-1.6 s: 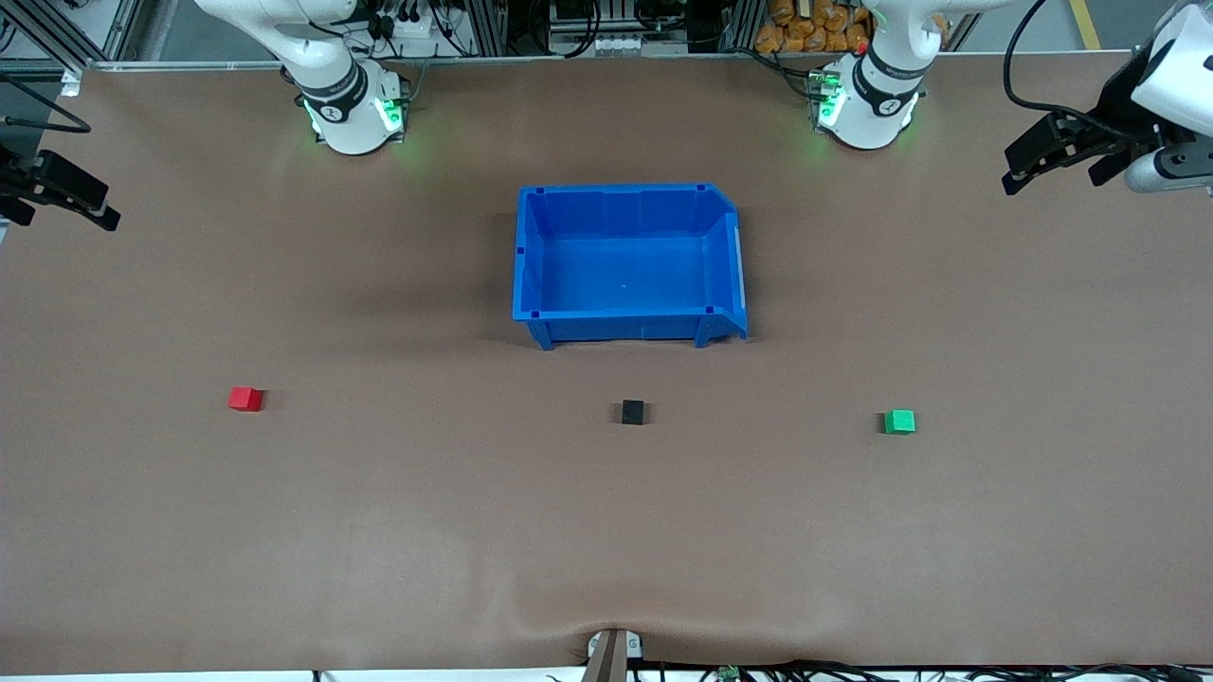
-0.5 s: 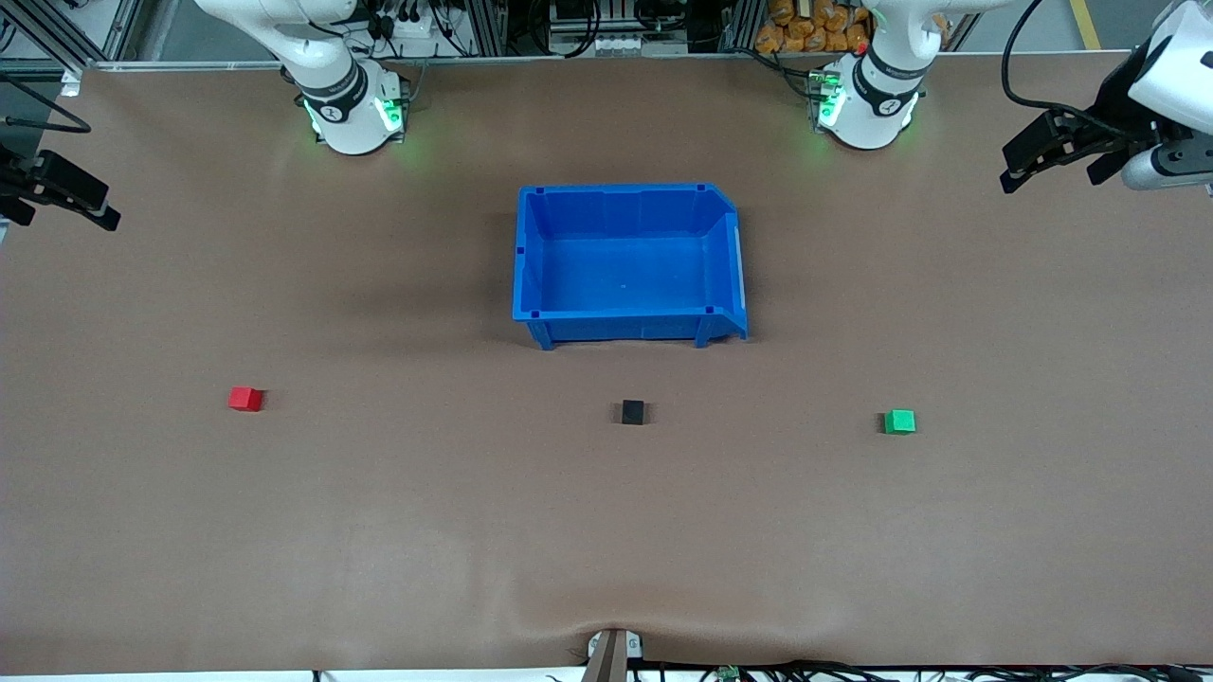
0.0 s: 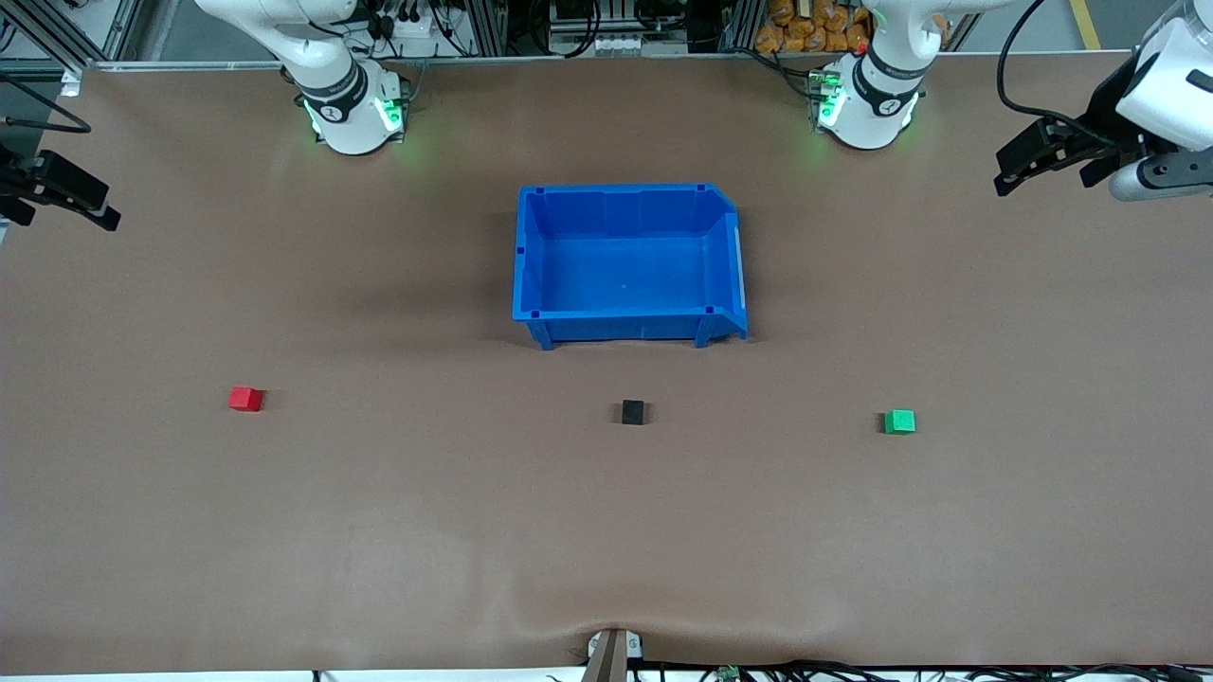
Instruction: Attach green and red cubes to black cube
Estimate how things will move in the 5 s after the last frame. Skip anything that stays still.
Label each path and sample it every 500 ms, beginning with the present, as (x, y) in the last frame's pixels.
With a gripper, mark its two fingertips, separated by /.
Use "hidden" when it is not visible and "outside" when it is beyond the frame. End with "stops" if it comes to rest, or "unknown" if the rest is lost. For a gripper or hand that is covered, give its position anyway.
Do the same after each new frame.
left gripper: (114, 227)/(118, 216) (114, 227)/(118, 216) (114, 227)/(118, 216) (114, 228)/(118, 217) (114, 229)/(118, 218) (112, 232)/(116, 219) (119, 235)/(124, 223) (124, 238)/(129, 226) (129, 242)/(133, 230) (129, 251)/(133, 239) (129, 260)/(133, 247)
right gripper: (1001, 195)/(995, 182) (993, 200)/(987, 187) (984, 205)/(979, 192) (973, 227)/(968, 213) (960, 257)/(956, 242) (944, 291)/(940, 276) (927, 328)/(923, 314) (911, 360)/(908, 346) (898, 389)/(894, 375) (895, 405)/(892, 391) (892, 421)/(890, 406)

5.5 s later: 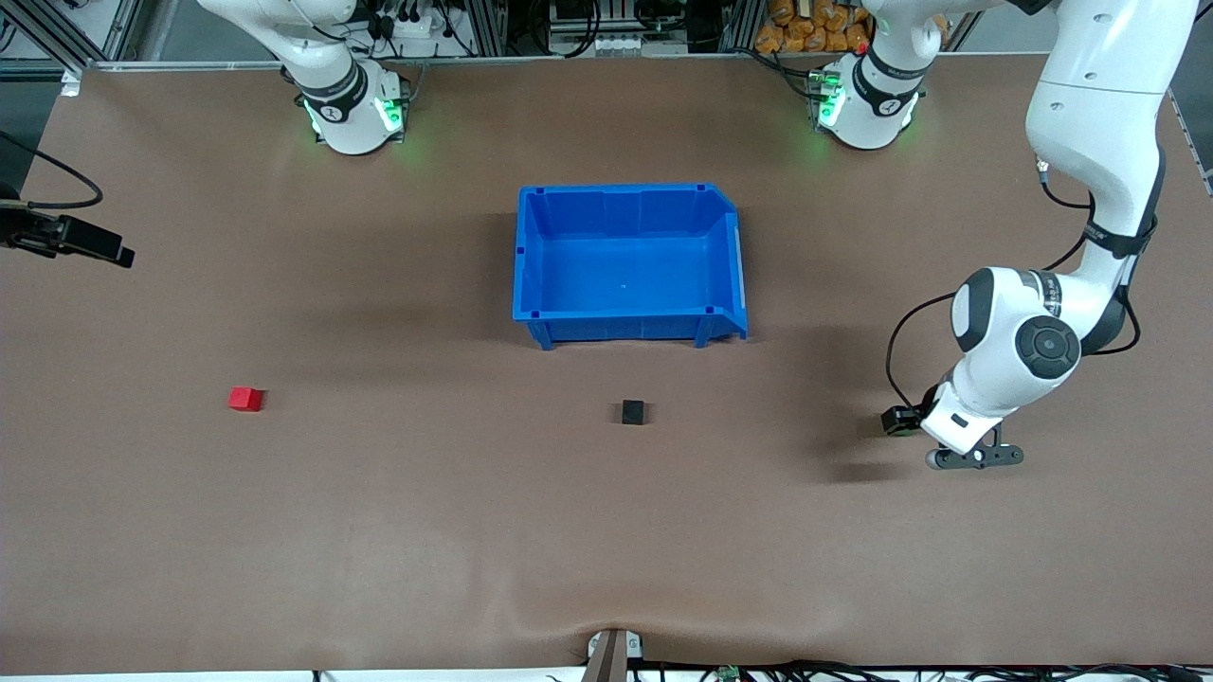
green cube: (900, 422) hidden hidden hidden hidden hidden (856, 414) (809, 410) (764, 408) (727, 409) (705, 413)
left gripper: (129, 265)/(133, 252) (133, 275)/(136, 262) (137, 285)/(141, 273) (141, 297)/(145, 284) (145, 307)/(149, 294) (149, 316)/(152, 303) (152, 325)/(156, 312) (157, 334)/(161, 321) (162, 342)/(166, 329) (167, 348)/(170, 337) (171, 357)/(175, 344)
right gripper: (887, 434)/(885, 417) (882, 435)/(880, 418) (883, 436)/(881, 417) (886, 436)/(884, 415) (881, 435)/(877, 415) (873, 434)/(867, 416) (858, 433)/(851, 416) (814, 431)/(808, 409) (772, 429)/(766, 404) (736, 432)/(730, 404) (719, 436)/(711, 405)

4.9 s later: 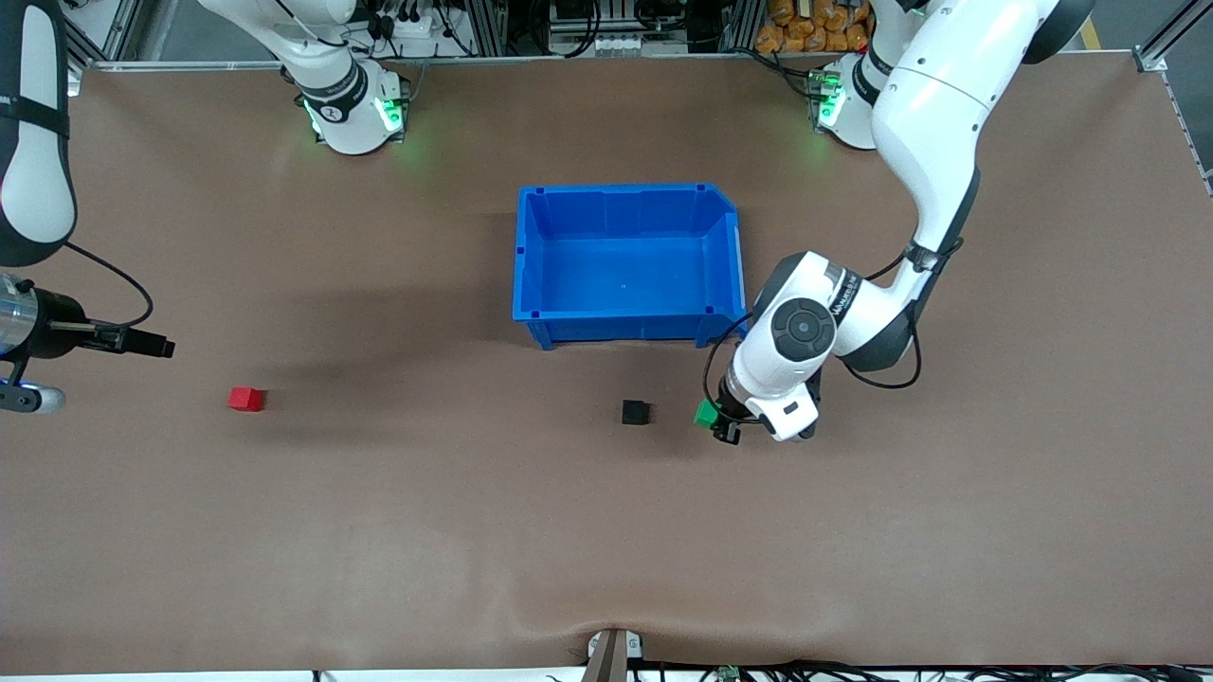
green cube: (707, 413) (692, 415) (681, 413) (671, 414) (663, 413) stops
left gripper: (171, 356)/(174, 343) (175, 365)/(177, 352) (176, 371)/(180, 360) (181, 376)/(183, 363) (186, 380)/(188, 367) (191, 385)/(194, 372) (196, 389)/(200, 376) (202, 395)/(205, 384) (207, 400)/(209, 389) (212, 405)/(213, 392) (216, 407)/(218, 395)
right gripper: (720, 436)/(713, 405) (707, 436)/(698, 405) (696, 434)/(686, 402) (685, 435)/(676, 403) (676, 434)/(667, 402) (670, 430)/(662, 399) (665, 426)/(658, 396) (667, 428)/(659, 397) (669, 432)/(662, 402) (671, 439)/(666, 410) (680, 435)/(677, 410)

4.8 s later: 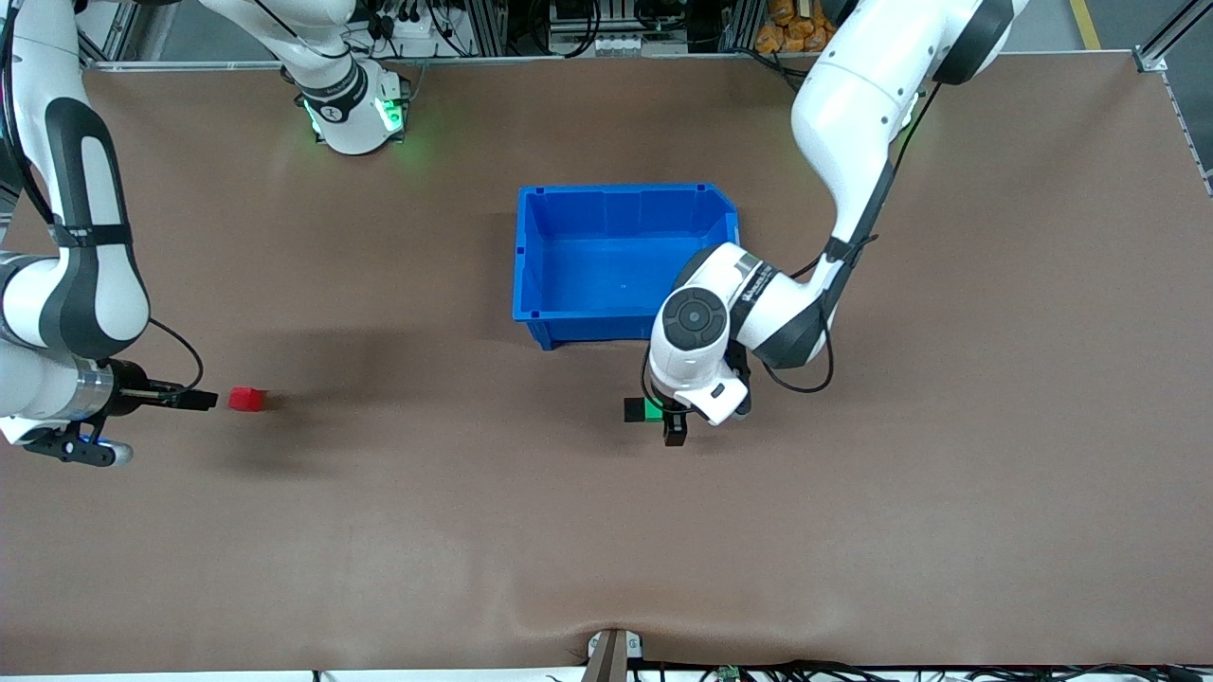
left gripper: (214, 407)/(216, 394) (220, 407)/(222, 396) (227, 409)/(229, 396) (235, 411)/(238, 398) (240, 416)/(241, 403) (244, 419)/(244, 405) (245, 419)/(245, 405) (249, 419)/(249, 405) stops
right gripper: (673, 443)/(669, 415) (690, 423)/(689, 402) (743, 373)/(739, 360) (826, 335)/(816, 322) (902, 264)/(892, 248) (966, 214)/(958, 196) (1019, 186)/(1012, 170) (1050, 170)/(1044, 157) (1048, 175)/(1043, 160) (1053, 200)/(1047, 185) (1039, 225)/(1034, 210)

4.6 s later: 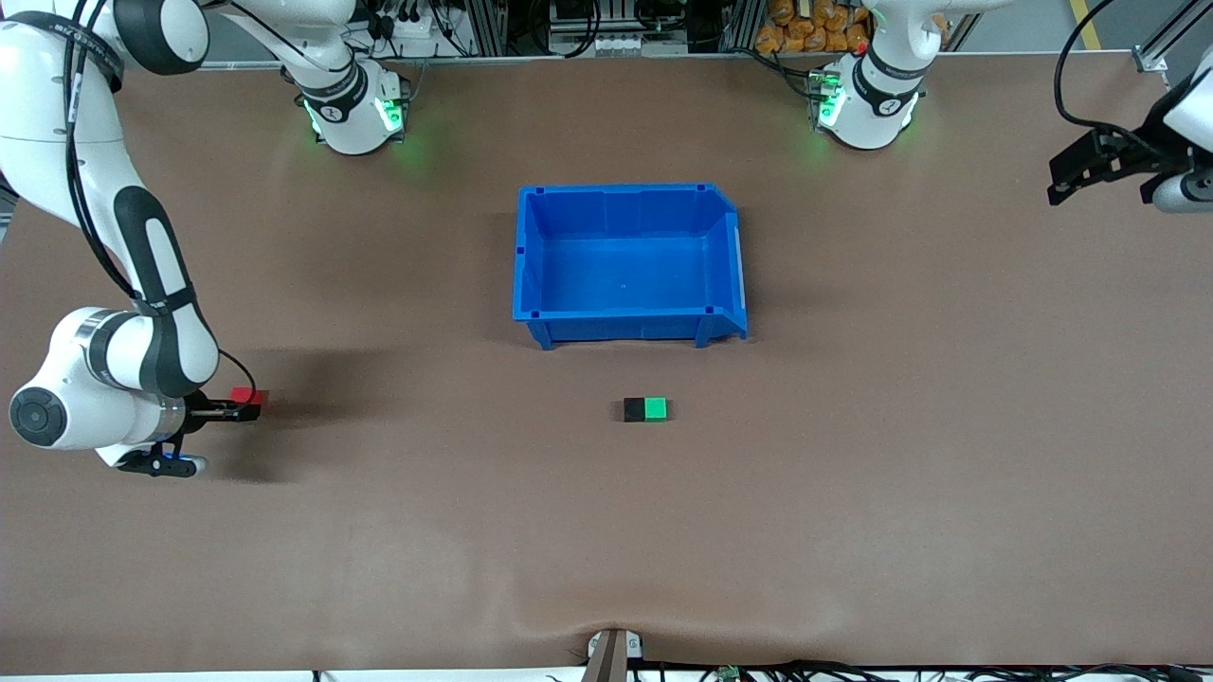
red cube: (246, 400) (246, 400) (246, 400) (247, 400) (248, 401) (250, 401) (256, 402) (267, 403) (279, 405) (293, 405) (307, 405)
left gripper: (258, 417)/(258, 404) (257, 416)/(257, 403) (256, 415)/(256, 402) (256, 415)/(256, 402) (256, 418)/(257, 403) (256, 420)/(257, 403) (260, 421)/(262, 404) (268, 421)/(270, 404) (279, 422)/(280, 404) (293, 422)/(291, 402) (308, 421)/(301, 400)
right gripper: (1054, 205)/(1048, 189) (1036, 229)/(1031, 213) (1018, 253)/(1014, 237) (1008, 273)/(1004, 257) (1022, 280)/(1018, 265) (1037, 287)/(1031, 272) (1040, 286)/(1034, 271) (1036, 279)/(1031, 264) stops

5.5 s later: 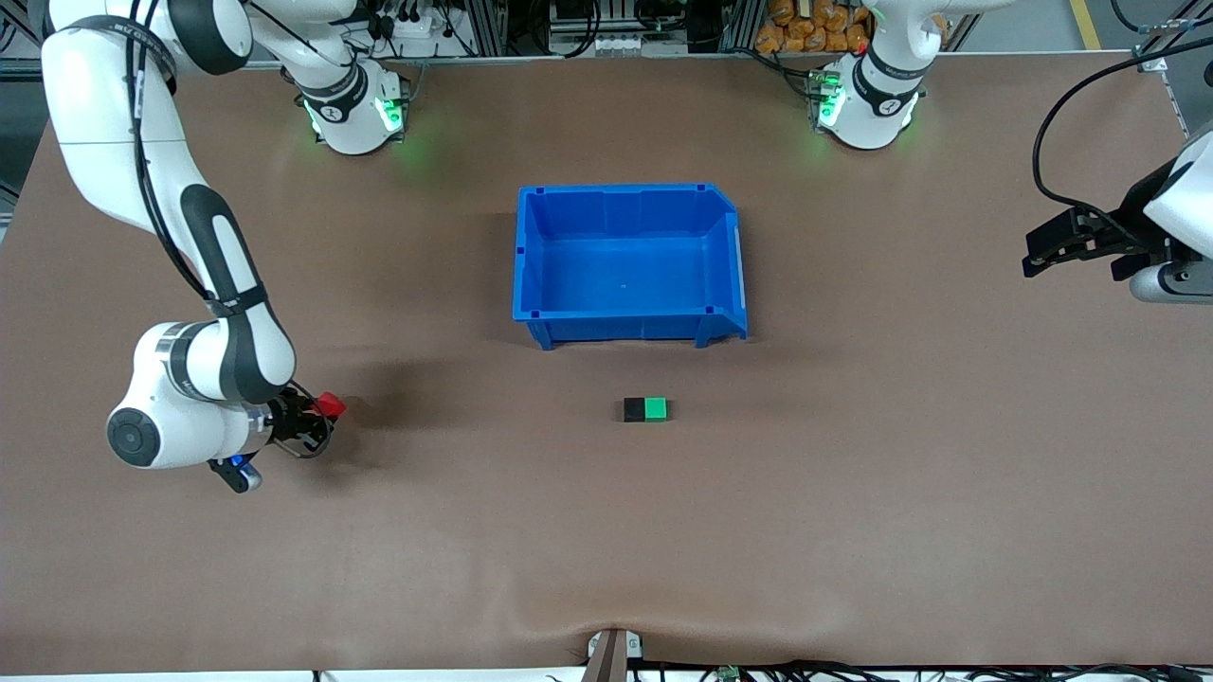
red cube: (328, 407) (352, 409) (368, 410) (383, 410) (399, 411) (418, 413) (437, 412) (455, 412) (473, 412) (491, 413) (508, 417)
left gripper: (330, 422)/(318, 400) (354, 424)/(343, 402) (369, 425)/(358, 401) (384, 426)/(373, 400) (399, 426)/(387, 400) (418, 428)/(408, 401) (435, 427)/(427, 400) (453, 427)/(446, 400) (470, 427)/(466, 400) (487, 428)/(485, 400) (504, 432)/(504, 402)

